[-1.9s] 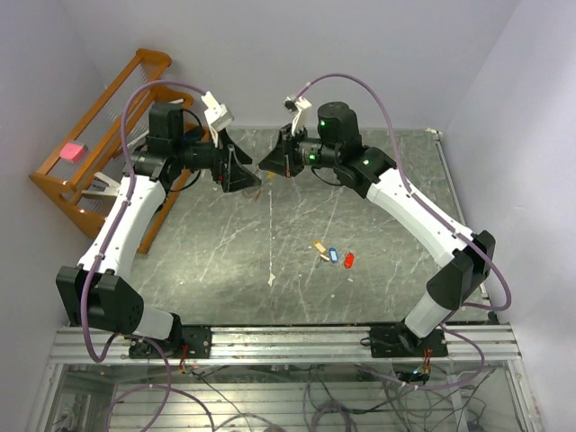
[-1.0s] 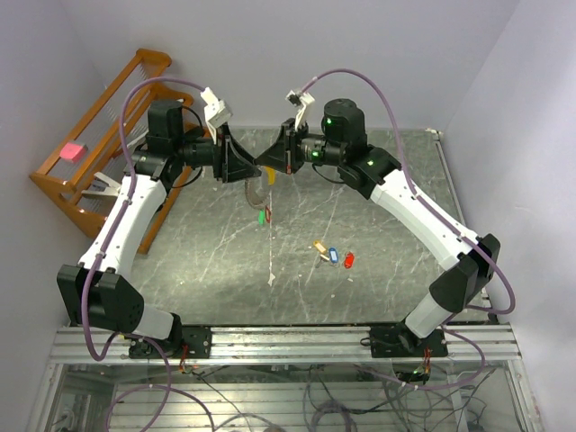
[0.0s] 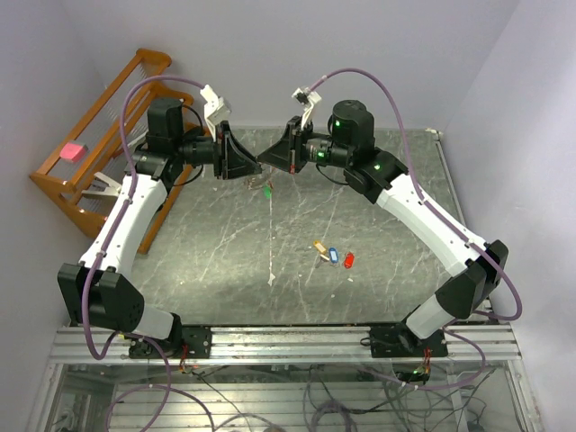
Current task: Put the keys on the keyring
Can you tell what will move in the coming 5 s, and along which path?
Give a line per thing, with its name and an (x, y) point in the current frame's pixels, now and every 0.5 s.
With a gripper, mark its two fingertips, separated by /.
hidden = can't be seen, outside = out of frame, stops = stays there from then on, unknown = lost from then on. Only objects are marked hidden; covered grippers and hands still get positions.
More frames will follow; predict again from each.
large keyring with yellow grip and green tag: (260, 176) (265, 179) (259, 196) (254, 203) (250, 208) stops
robot's left gripper: (261, 164)/(262, 170) (262, 166)/(262, 167) (259, 180)/(259, 181) (256, 190)/(256, 191) (253, 203)/(253, 203) stops
robot's right gripper: (258, 158)/(259, 157) (261, 156)/(261, 155) (270, 165)/(272, 163) (280, 173)/(283, 168) (324, 187)/(331, 185) (337, 247)/(350, 247) (341, 255)/(358, 255) (340, 253)/(355, 253) (329, 256)/(340, 255) (333, 261)/(341, 261) (336, 262)/(338, 262)

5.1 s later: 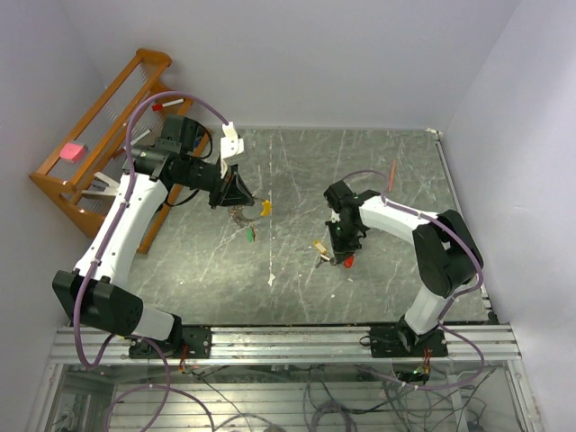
key with blue tag: hidden hidden (340, 258) (337, 261) (335, 259) (331, 251) (328, 245) (328, 245) hidden hidden (320, 245)
key with yellow tag: (320, 251) (320, 251) (320, 251) (321, 253) (322, 252) (319, 248) (311, 244) stops
robot's right gripper: (337, 261)/(337, 261) (334, 244)/(347, 238) (331, 257)/(346, 250) (327, 269)/(342, 262) (331, 264)/(338, 262) (323, 241)/(323, 241) (318, 208)/(325, 206) (329, 244)/(338, 243) (326, 256)/(334, 255) (330, 251)/(334, 251) (318, 250)/(320, 250)

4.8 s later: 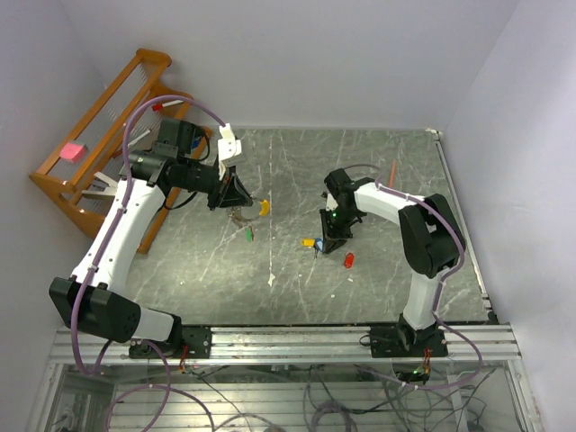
large keyring with yellow grip and green tag: (248, 212) (248, 212) (248, 212) (248, 212) (248, 212) (248, 212) (248, 211) (257, 215) (261, 218) (262, 219) (249, 214)
key with blue tag: (320, 245) (320, 245) (321, 248) (321, 245) (322, 246) hidden hidden (303, 177) (287, 168) (281, 173) (296, 203)
robot's left gripper: (252, 201)/(252, 202) (252, 201)/(252, 201) (252, 201)/(252, 201) (252, 201)/(252, 202) (252, 201)/(252, 201) (252, 201)/(252, 201) (251, 200)/(251, 201) (263, 205)/(263, 206) (266, 209)/(266, 209) (268, 208)/(268, 209) (259, 205)/(259, 206)
robot's right gripper: (324, 252)/(326, 252) (309, 234)/(314, 235) (323, 235)/(332, 233) (312, 247)/(323, 245) (317, 253)/(326, 251) (319, 253)/(324, 253) (323, 249)/(324, 249) (314, 188)/(315, 188) (296, 168)/(296, 168) (286, 173)/(287, 173) (306, 201)/(307, 201)

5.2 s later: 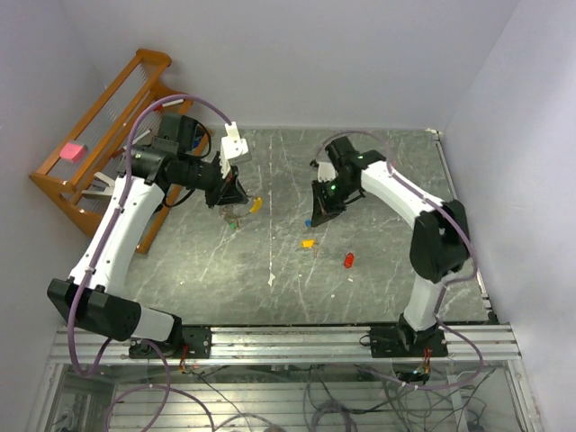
large keyring with yellow grip and green tag: (239, 210) (238, 211) (237, 211) (236, 210) (236, 209) (235, 208) (235, 207) (236, 205) (236, 203) (244, 194) (249, 190)
key with blue tag: (308, 223) (299, 236) (280, 244) (280, 247) (280, 247) (280, 247) (280, 244) (280, 238) (280, 231) (271, 185) (280, 165)
robot's left gripper: (248, 199)/(248, 200) (244, 197)/(244, 198) (243, 198)/(244, 199) (241, 197)/(241, 198) (241, 197)/(241, 198) (240, 197)/(241, 197) (240, 196)/(240, 196) (240, 196)/(240, 196) (240, 195)/(241, 196) (254, 178)/(254, 179) (256, 178)/(256, 178)
robot's right gripper: (313, 225)/(313, 225) (295, 224)/(296, 224) (268, 235)/(279, 234) (290, 245)/(297, 243) (285, 244)/(292, 238) (285, 247)/(291, 241) (285, 252)/(290, 247) (285, 251)/(286, 250) (285, 246)/(285, 245) (277, 162)/(278, 162) (281, 155)/(282, 154)

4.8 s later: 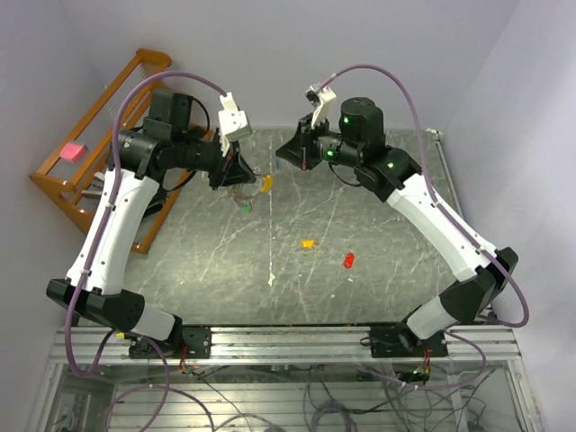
large keyring with yellow grip and green tag: (250, 189) (247, 193) (240, 193) (239, 194) (239, 204) (240, 211) (241, 214) (242, 212) (240, 199) (258, 200) (258, 198)
key with blue tag: (277, 163) (284, 168) (271, 168) (260, 189) (261, 196) (260, 198) (257, 204) (270, 210) (283, 217) (278, 226) hidden
robot's left gripper: (256, 178)/(256, 178) (254, 181)/(254, 181) (247, 180)/(247, 181) (248, 180)/(248, 180) (249, 193)/(249, 194) (248, 204)/(248, 205) (250, 205)/(250, 206) (250, 203)/(250, 204) (246, 183)/(246, 184) (253, 178)/(253, 178) (252, 175)/(252, 175)
robot's right gripper: (277, 152)/(278, 151) (291, 169)/(291, 169) (286, 187)/(286, 187) (259, 175)/(259, 175) (260, 182)/(260, 182) (261, 191)/(261, 191) (258, 199)/(258, 199) (263, 198)/(263, 198) (283, 212)/(284, 212) (281, 218)/(282, 217) (283, 201)/(284, 201)

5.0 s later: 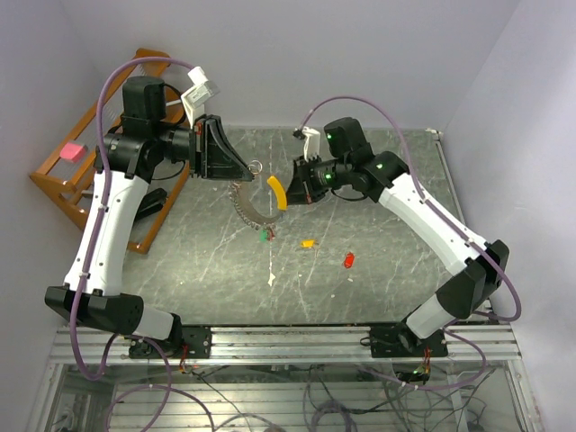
large keyring with yellow grip and green tag: (258, 198) (259, 192) (260, 185) (259, 187) (259, 188) (264, 181) (270, 178) (274, 187) (273, 193) (272, 199) (272, 201)
key with blue tag: hidden hidden (278, 247) (270, 253) stops
robot's left gripper: (252, 175)/(252, 175) (254, 167)/(254, 167) (255, 159)/(255, 159) (255, 166)/(255, 166) (250, 169)/(250, 169) (254, 156)/(254, 156) (261, 149)/(261, 150) (268, 161)/(268, 161) (268, 166)/(268, 166) (266, 175)/(266, 176) (267, 174)/(267, 174)
robot's right gripper: (283, 202)/(284, 202) (284, 208)/(284, 207) (272, 245)/(273, 245) (265, 246)/(267, 245) (273, 211)/(279, 209) (314, 117)/(317, 113) (310, 112)/(309, 110) (266, 145)/(265, 142) (269, 158)/(269, 155) (283, 160)/(282, 156) (269, 165)/(268, 161)

